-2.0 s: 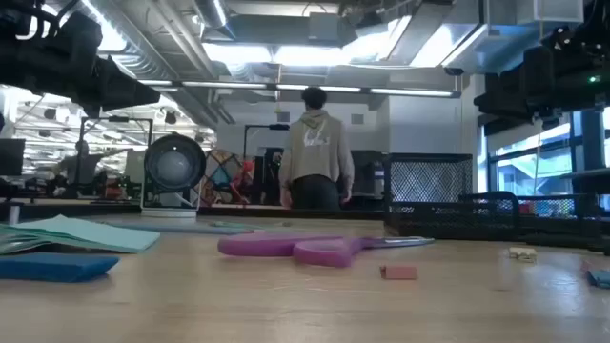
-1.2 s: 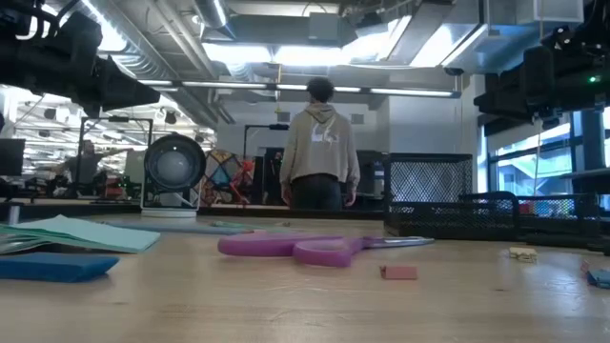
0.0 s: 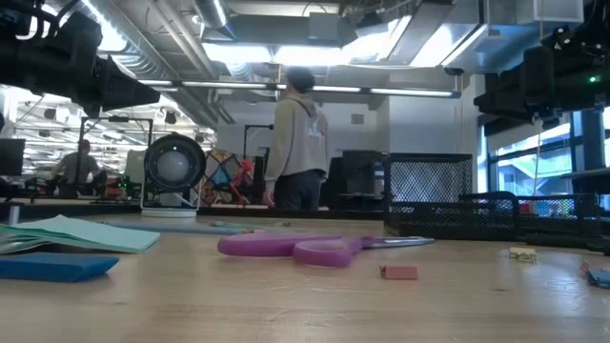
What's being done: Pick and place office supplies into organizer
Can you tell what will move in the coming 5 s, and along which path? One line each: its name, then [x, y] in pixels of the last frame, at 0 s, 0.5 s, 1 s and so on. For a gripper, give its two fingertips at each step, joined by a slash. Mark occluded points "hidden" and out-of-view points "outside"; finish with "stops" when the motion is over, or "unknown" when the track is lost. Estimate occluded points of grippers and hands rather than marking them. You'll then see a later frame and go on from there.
robot's right gripper: [473, 102]/[479, 108] [473, 102]/[479, 108] [472, 98]/[476, 104] [473, 87]/[476, 99] [473, 88]/[476, 99] [473, 88]/[476, 99] [473, 88]/[476, 99] [472, 91]/[476, 102] [472, 92]/[476, 102] [473, 81]/[475, 94] [472, 81]/[474, 92]

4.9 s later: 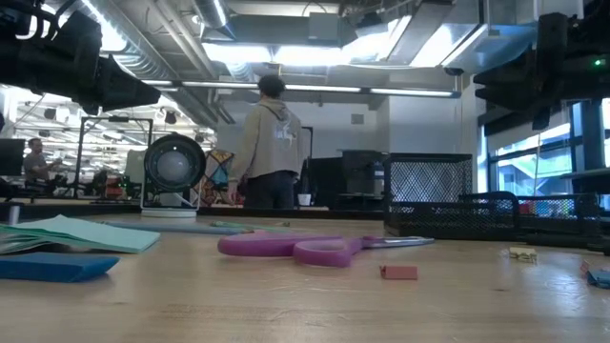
purple-handled scissors: [319, 248] [319, 248] [319, 248] [319, 248] [319, 248] [319, 248] [319, 248] [321, 248] [332, 250] stops
robot's right gripper: [472, 80]/[474, 93] [472, 76]/[475, 96] [478, 36]/[479, 59] outside/[423, 7] outside [325, 91]/[291, 91] [314, 188]/[263, 174] [319, 237]/[269, 218] [346, 265]/[303, 251] [337, 263]/[313, 255] [331, 261]/[313, 254]

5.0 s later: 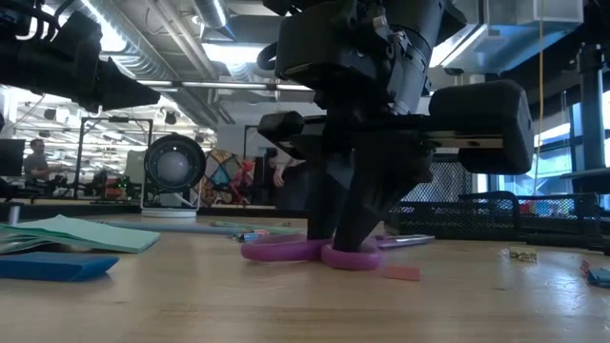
purple-handled scissors: [331, 250] [311, 84] [351, 31] [391, 66] [404, 103] [417, 141] [413, 144] [410, 148] [406, 151] [397, 154] [396, 154]
robot's right gripper: [331, 261]/[313, 254] [259, 74]/[259, 76] outside [370, 54]/[377, 56] [382, 92]/[389, 93] [394, 115]/[400, 116] [391, 131]/[397, 132] [390, 135]/[397, 136] [387, 136]/[395, 137] [372, 112]/[379, 115] [347, 35]/[356, 42]

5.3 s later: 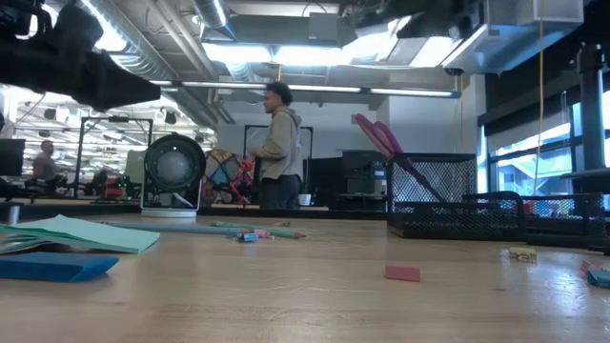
mint green pencil: [256, 229] [256, 229] [256, 229] [256, 229] [256, 229] [256, 229] [256, 229] [259, 228] [262, 228] [301, 146] [331, 79]
robot's left gripper: [161, 96]/[160, 91] [186, 97]/[182, 95] [220, 144]/[208, 147] [220, 197]/[204, 199] [217, 225]/[199, 228] [212, 230]/[198, 232] [208, 231]/[199, 232] [206, 232]/[202, 232] [209, 225]/[207, 225] [255, 144]/[254, 145] [280, 92]/[279, 93]
robot's right gripper: [381, 18]/[396, 35] [443, 23]/[455, 44] [451, 22]/[456, 45] [462, 43]/[466, 61] [463, 45]/[467, 63] [466, 48]/[469, 65] [465, 48]/[469, 65] [466, 49]/[469, 65] [466, 50]/[470, 66] [460, 40]/[466, 61] [448, 19]/[458, 49]

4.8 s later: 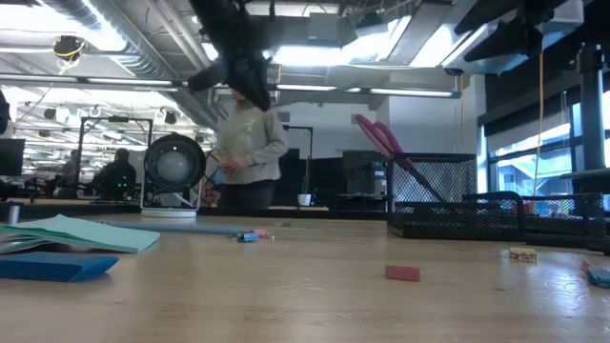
mint green pencil: [319, 95] [349, 54] [362, 36] [376, 18] [376, 12] [373, 8] [364, 10] [336, 184] [321, 226] [295, 224] [289, 224]
robot's left gripper: [268, 106]/[267, 107] [308, 59]/[307, 61] [336, 14]/[335, 15] outside/[341, 2] outside/[341, 1] outside/[341, 1] outside/[340, 3] [338, 1]/[335, 7] [334, 7]/[332, 12] [318, 28]/[319, 31] [301, 89]/[304, 88]
robot's right gripper: [455, 32]/[464, 59] outside/[445, 27] outside/[409, 19] outside/[365, 32] outside/[351, 22] outside/[350, 14] outside/[350, 10] [349, 4]/[349, 6] [351, 4]/[351, 8] [393, 0]/[394, 4] [415, 20]/[415, 23]

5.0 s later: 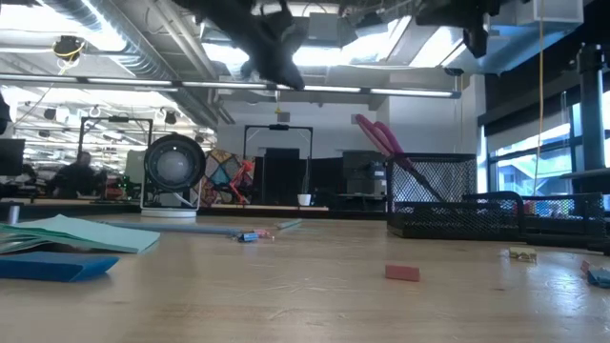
mint green pencil: [289, 224] [289, 224] [289, 224] [289, 224] [289, 224] [284, 224] [257, 223] [229, 223] [217, 220] [226, 185] [252, 107]
robot's left gripper: [301, 89]/[304, 88] [309, 130]/[318, 123] [301, 177]/[312, 175] [293, 193]/[305, 191] [288, 218]/[302, 216] [277, 225]/[288, 225] [264, 227]/[270, 227] [249, 226]/[254, 227] [252, 230]/[254, 231] [271, 209]/[272, 208] [291, 125]/[291, 123]
robot's right gripper: [415, 20]/[415, 23] [417, 33]/[417, 36] [420, 40]/[421, 43] stops

